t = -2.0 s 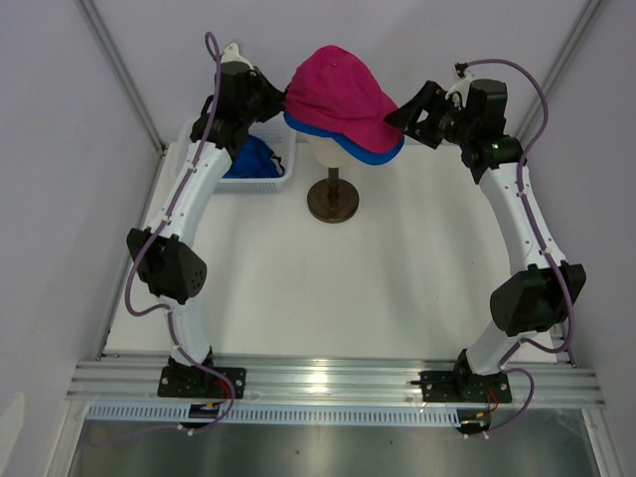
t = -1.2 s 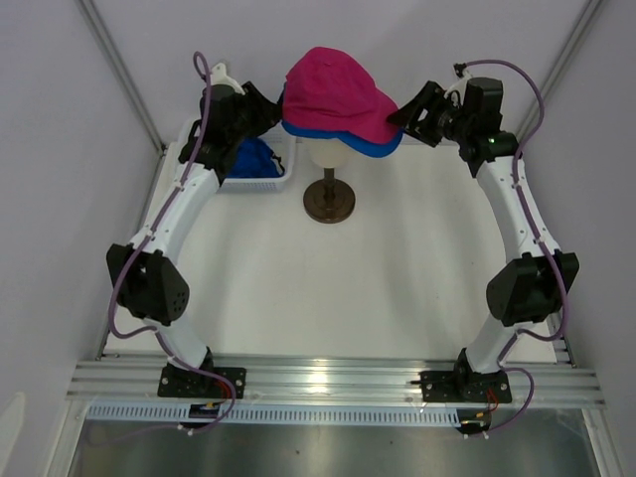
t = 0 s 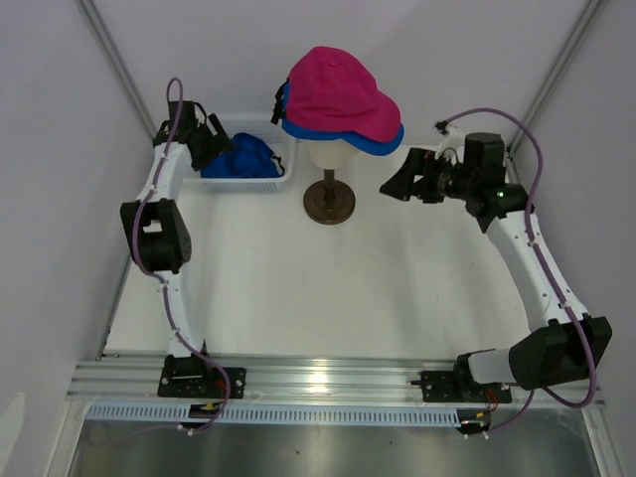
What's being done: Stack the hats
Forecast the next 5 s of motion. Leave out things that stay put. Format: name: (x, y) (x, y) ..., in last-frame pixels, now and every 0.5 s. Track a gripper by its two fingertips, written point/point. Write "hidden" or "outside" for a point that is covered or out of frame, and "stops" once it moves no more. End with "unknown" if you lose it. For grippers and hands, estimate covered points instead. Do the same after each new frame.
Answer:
blue cap: (241, 159) (241, 159) (240, 160) (237, 160) (237, 161) (237, 161) (235, 161) (233, 161) (233, 161) (230, 162) (224, 164)
white plastic basket: (236, 154) (236, 154) (235, 154) (232, 156) (232, 156) (232, 157) (231, 157) (230, 157) (230, 157) (228, 158) (223, 160)
robot's left gripper: (212, 162)/(233, 148) (232, 161)/(249, 144) (283, 165)/(295, 147) (274, 167)/(279, 147) (259, 156)/(264, 137) (262, 168)/(269, 151) (265, 154)/(265, 154) (247, 166)/(257, 147) (254, 163)/(264, 148) (262, 162)/(262, 162) (242, 174)/(264, 158)
robot's right gripper: (381, 188)/(405, 190) (340, 196)/(365, 191) (343, 195)/(370, 191) (354, 193)/(381, 189) (352, 196)/(379, 193) (352, 197)/(378, 196) (354, 196)/(380, 195) (358, 193)/(385, 191) (354, 197)/(380, 194) (356, 201)/(382, 197) (362, 208)/(388, 203)

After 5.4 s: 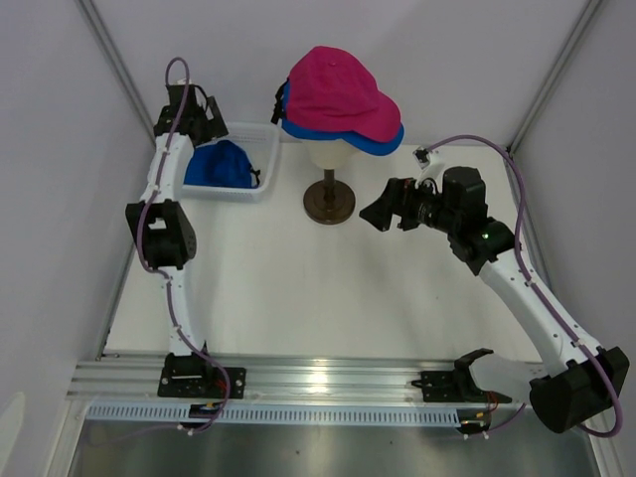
blue cap: (219, 166) (219, 167) (221, 169) (221, 170) (221, 170) (218, 171) (216, 172) (216, 172) stops
white plastic basket: (219, 161) (217, 162) (213, 165) (212, 166) (212, 166) (210, 168) (206, 169) (203, 170) (198, 171) stops
robot's left gripper: (194, 143)/(223, 133) (189, 184)/(217, 176) (205, 193)/(209, 192) (209, 189)/(209, 189) (193, 156)/(193, 156) (173, 194)/(201, 184) (180, 206)/(194, 200) (193, 200)/(193, 200) (168, 203)/(190, 192) (167, 202)/(190, 188) (186, 202)/(210, 192)
robot's right gripper: (361, 212)/(387, 208) (361, 212)/(387, 208) (359, 211)/(384, 207) (359, 211)/(384, 207) (359, 212)/(384, 208) (357, 211)/(382, 208) (348, 213)/(373, 211) stops

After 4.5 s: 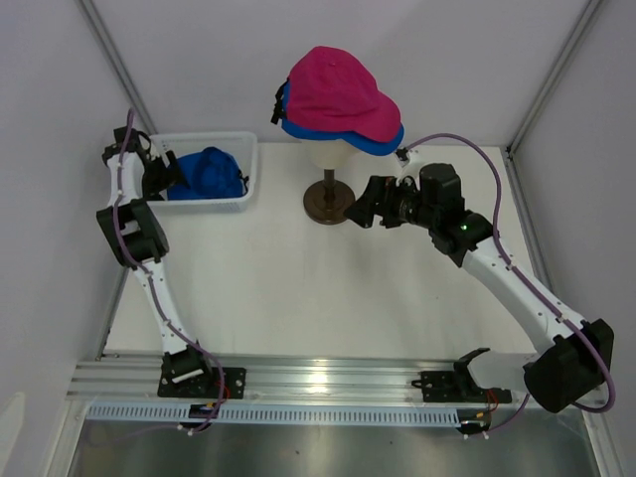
blue cap: (207, 176) (212, 175) (217, 174) (218, 174) (217, 173) (217, 172) (216, 154) (228, 144) (236, 180) (259, 191) (266, 194)
robot's left gripper: (167, 202)/(190, 188) (186, 202)/(210, 192) (205, 186)/(230, 178) (223, 179)/(246, 169) (233, 182)/(249, 169) (243, 176)/(243, 176) (214, 136)/(214, 136) (204, 101)/(204, 101) (221, 128)/(221, 128) (233, 151)/(233, 151) (246, 149)/(246, 149)
robot's right gripper: (345, 212)/(371, 209) (344, 212)/(370, 210) (345, 212)/(371, 209) (348, 213)/(374, 210) (352, 211)/(379, 208) (353, 210)/(381, 207) (352, 207)/(378, 203) (325, 197)/(348, 194) (313, 207)/(337, 205) (289, 251)/(319, 238) (285, 266)/(313, 256)

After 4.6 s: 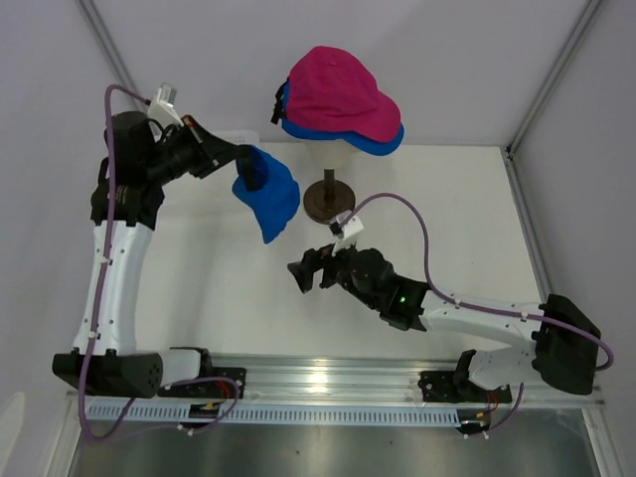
blue cap: (267, 192) (266, 195) (265, 198) (268, 198) (272, 194) (264, 201) (261, 212) (260, 215) (273, 208) (261, 212) (261, 216)
robot's left gripper: (243, 149)/(243, 149) (244, 148)/(244, 148) (242, 151)/(242, 151) (245, 149)/(245, 149) (249, 150)/(249, 150) (236, 153)/(236, 153) (248, 174)/(248, 174) (247, 178)/(247, 178) (250, 195)/(250, 195) (241, 206)/(241, 206) (251, 220)/(251, 220)
robot's right gripper: (289, 264)/(319, 249) (283, 266)/(309, 258) (290, 254)/(303, 261) (293, 257)/(301, 271) (280, 235)/(280, 254) (277, 237)/(268, 262) (268, 236)/(258, 261) (249, 235)/(236, 260) (265, 210)/(248, 234) (266, 213)/(264, 216) (298, 197)/(298, 197)

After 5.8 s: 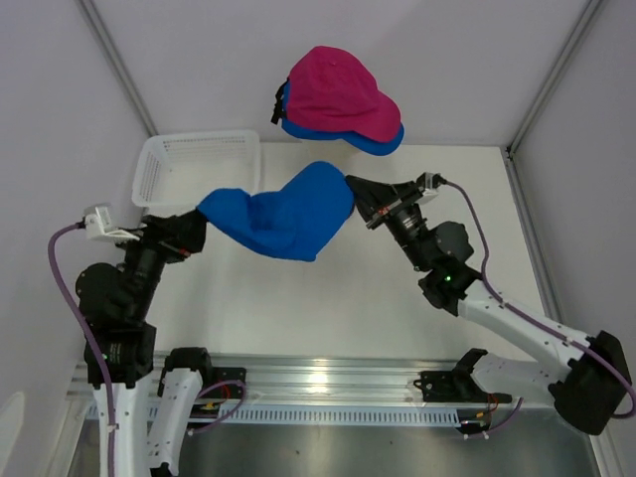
blue cap: (281, 214) (294, 225) (295, 232) (284, 238) (271, 244) (280, 252) (288, 254) (289, 242) (292, 230) (301, 219) (267, 122)
robot's left gripper: (178, 214)/(205, 205) (172, 227)/(203, 219) (251, 233)/(272, 254) (278, 245)/(278, 245) (262, 235)/(262, 235) (264, 240)/(264, 240) (275, 239)/(275, 239) (270, 226)/(270, 226) (281, 221)/(281, 221) (270, 213)/(288, 229) (172, 213)/(207, 210)
robot's right gripper: (347, 176)/(347, 176) (340, 178)/(340, 178) (328, 173)/(328, 173) (321, 179)/(321, 179) (312, 193)/(328, 205) (334, 214)/(347, 234) (340, 220)/(338, 248) (337, 229)/(336, 260) (324, 227)/(324, 257) (322, 221)/(322, 221) (287, 126)/(287, 126)

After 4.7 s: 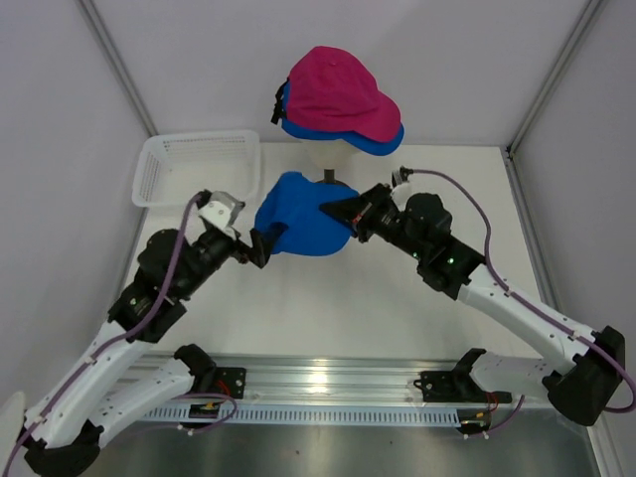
blue cap: (304, 216) (248, 74) (289, 62) (310, 65) (330, 56) (343, 75) (351, 87) (346, 87) (330, 87) (338, 81) (342, 80)
robot's left gripper: (246, 203)/(280, 226) (176, 220)/(207, 216) (215, 206)/(252, 207) (238, 198)/(275, 203) (245, 191)/(282, 196) (249, 192)/(285, 197) (252, 193)/(288, 198) (256, 192)/(291, 197) (214, 173)/(248, 164) (239, 107)/(263, 94) (258, 91)/(279, 76)
robot's right gripper: (320, 207)/(320, 207) (284, 68)/(284, 68) (312, 43)/(312, 43) (336, 49)/(336, 49) (371, 41)/(371, 41) (390, 74)/(390, 74) (398, 89)/(397, 91) (390, 64)/(390, 66) (368, 73)/(368, 74) (383, 67)/(382, 68) (385, 67)/(385, 68)

